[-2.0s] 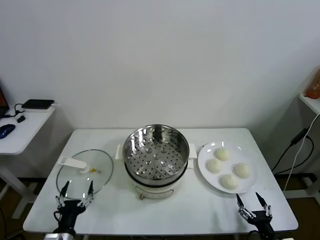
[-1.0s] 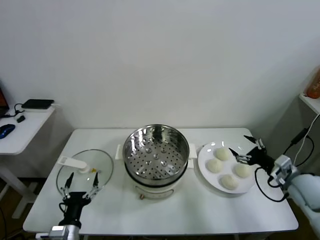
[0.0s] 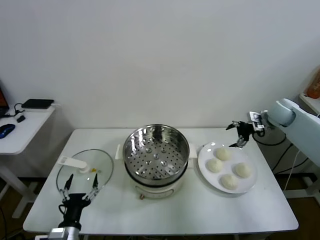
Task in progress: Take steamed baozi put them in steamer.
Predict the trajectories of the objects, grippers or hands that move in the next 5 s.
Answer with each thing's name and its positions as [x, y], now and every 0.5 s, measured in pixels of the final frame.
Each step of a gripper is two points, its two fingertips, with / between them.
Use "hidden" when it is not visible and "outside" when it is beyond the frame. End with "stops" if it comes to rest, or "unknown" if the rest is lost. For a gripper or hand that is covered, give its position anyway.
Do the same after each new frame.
white baozi: [223, 154] [223, 154] [223, 154] [223, 154] [223, 154] [222, 152] [220, 145] [218, 137] [199, 121] [173, 118] [159, 131]
robot's left gripper: [72, 171]/[96, 171] [70, 171]/[94, 170] [68, 174]/[92, 172] [68, 175]/[92, 174] [68, 176]/[92, 175] [67, 177]/[91, 175] [67, 178]/[91, 176] [67, 178]/[91, 176] [69, 175]/[93, 173] [67, 175]/[91, 173] [65, 174]/[89, 173]
robot's right gripper: [227, 131]/[231, 148] [226, 135]/[232, 150] [224, 142]/[229, 157] [222, 145]/[227, 160] [221, 146]/[226, 161] [222, 148]/[225, 160] [222, 144]/[226, 156] [213, 129]/[219, 141] [187, 110]/[198, 121] [161, 118]/[176, 126] [149, 134]/[165, 138]

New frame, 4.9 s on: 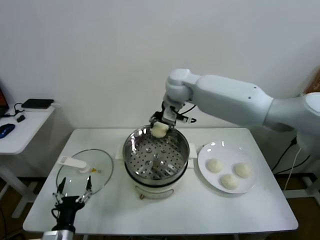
white baozi: [159, 130] [159, 134] [158, 137] [158, 140] stops
robot's left gripper: [65, 175]/[89, 173] [65, 173]/[90, 172] [65, 174]/[90, 173] [64, 174]/[89, 173] [65, 172]/[90, 170] [68, 168]/[93, 166] [68, 165]/[94, 164] [67, 164]/[92, 163] [66, 167]/[91, 165] [66, 168]/[91, 167] [66, 169]/[91, 168]
robot's right gripper: [150, 131]/[166, 136] [149, 138]/[164, 141] [150, 139]/[165, 142] [148, 140]/[166, 143] [157, 133]/[176, 138] [190, 120]/[204, 135] [215, 129]/[222, 147] [219, 145]/[224, 162] [216, 153]/[220, 169] [214, 155]/[218, 171] [213, 157]/[218, 173]

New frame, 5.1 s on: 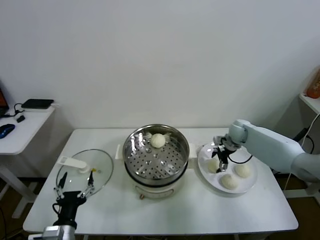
white baozi: [214, 166] [214, 165] [214, 161] [191, 153] [168, 145] [145, 136] [142, 148] [139, 154] [138, 156] stops
robot's right gripper: [213, 157]/[218, 173] [214, 159]/[217, 172] [213, 153]/[216, 166] [200, 128]/[203, 141] [167, 115]/[169, 129] [142, 133]/[145, 147] [140, 144]/[143, 158] [137, 148]/[140, 162] [137, 148]/[141, 164] [149, 139]/[154, 156] [192, 129]/[201, 146]

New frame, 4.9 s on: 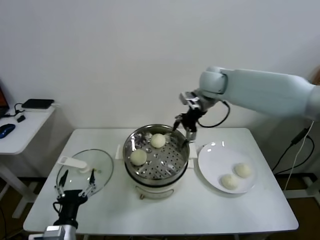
white baozi: [230, 181] [230, 181] [230, 181] [230, 181] [229, 181] [229, 181] [228, 181] [224, 170] [213, 152] [189, 130] [168, 146]
robot's right gripper: [182, 130]/[191, 147] [219, 140]/[228, 158] [229, 163]/[238, 180] [229, 171]/[239, 188] [227, 172]/[236, 189] [226, 173]/[235, 189] [226, 175]/[232, 188] [225, 169]/[232, 182] [208, 142]/[219, 154] [179, 127]/[194, 134] [154, 144]/[170, 144]

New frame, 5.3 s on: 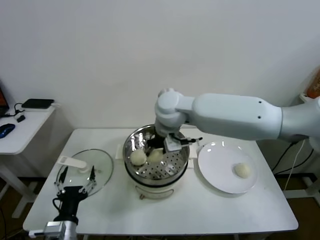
white baozi: [156, 156] [157, 164] [157, 171] stops
robot's left gripper: [67, 164]/[93, 163] [68, 165]/[94, 164] [69, 165]/[94, 164] [69, 165]/[95, 164] [70, 165]/[95, 164] [74, 164]/[99, 164] [80, 163]/[104, 163] [81, 164]/[105, 164] [80, 165]/[104, 165] stops
robot's right gripper: [148, 157]/[164, 155] [149, 168]/[164, 165] [149, 174]/[165, 170] [147, 173]/[167, 169] [152, 157]/[173, 155] [179, 129]/[197, 139] [226, 125]/[236, 141] [246, 145]/[253, 162] [246, 158]/[253, 174] [243, 162]/[249, 178] [240, 162]/[246, 178]

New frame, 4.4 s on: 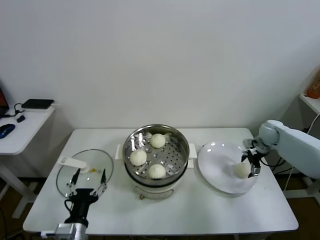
white baozi: [243, 170] [242, 169] [242, 169] [219, 154] [196, 140] [173, 125] [173, 144] [174, 151] [174, 156] stops
robot's left gripper: [80, 166]/[104, 166] [79, 166]/[104, 167] [78, 166]/[103, 167] [79, 165]/[104, 166] [79, 161]/[104, 161] [76, 160]/[102, 161] [75, 163]/[101, 164] [75, 163]/[101, 164] [75, 163]/[101, 164] [75, 164]/[101, 164] [76, 161]/[101, 161]
robot's right gripper: [243, 162]/[250, 178] [240, 162]/[246, 178] [241, 163]/[245, 176] [233, 146]/[237, 159] [205, 117]/[208, 131] [172, 119]/[175, 134] [171, 138]/[174, 153] [173, 145]/[177, 160] [174, 145]/[177, 162] [171, 141]/[175, 158] [174, 132]/[177, 150]

